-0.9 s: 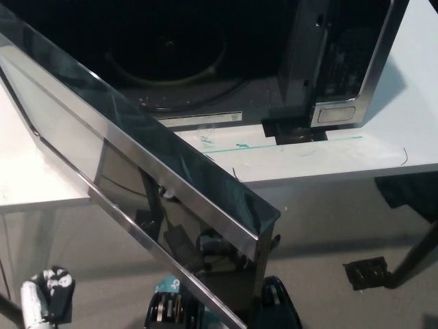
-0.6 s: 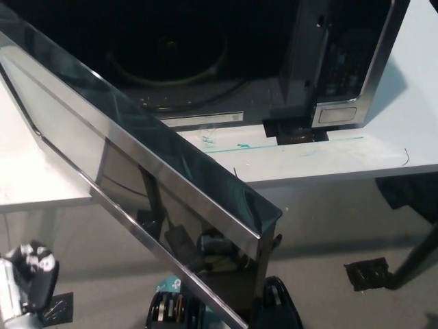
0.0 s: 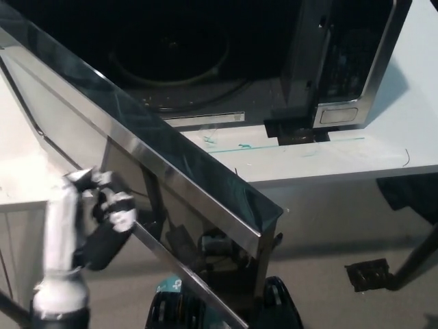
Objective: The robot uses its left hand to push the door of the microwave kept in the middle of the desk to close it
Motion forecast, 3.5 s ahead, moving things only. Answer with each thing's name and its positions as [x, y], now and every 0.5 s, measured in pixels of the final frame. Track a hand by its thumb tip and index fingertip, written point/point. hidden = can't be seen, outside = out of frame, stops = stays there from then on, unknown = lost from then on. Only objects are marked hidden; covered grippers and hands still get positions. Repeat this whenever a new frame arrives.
microwave door with steel frame: [141, 169] [165, 129] [166, 75] [165, 67] stops
left robot hand: [115, 178]/[103, 192] [185, 141]/[169, 136] [187, 88]/[176, 78] [184, 86]/[174, 76] [142, 164]/[129, 155] [108, 248]/[96, 251] [80, 272]/[68, 278] [65, 286]/[54, 291]

